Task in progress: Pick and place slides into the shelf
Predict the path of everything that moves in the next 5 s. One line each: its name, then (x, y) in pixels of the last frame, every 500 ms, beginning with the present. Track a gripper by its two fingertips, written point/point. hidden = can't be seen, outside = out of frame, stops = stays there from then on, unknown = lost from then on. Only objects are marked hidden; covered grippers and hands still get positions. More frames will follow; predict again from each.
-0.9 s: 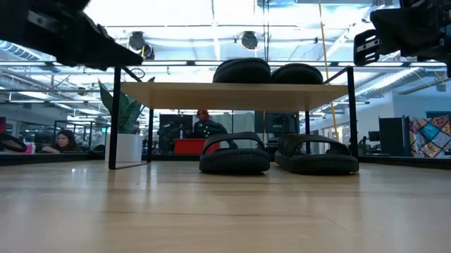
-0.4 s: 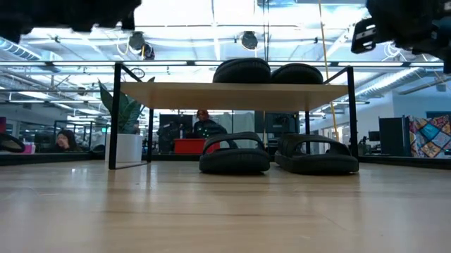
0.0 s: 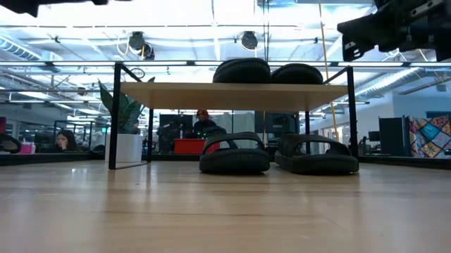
robot's left gripper: outside (108, 7)/(108, 7) (94, 28)/(94, 28) (99, 53)/(99, 53) stops
robot's right gripper: (339, 26)/(339, 26) (369, 16)/(369, 16) (374, 31)/(374, 31) (375, 32)/(375, 32) (375, 17)/(375, 17) stops

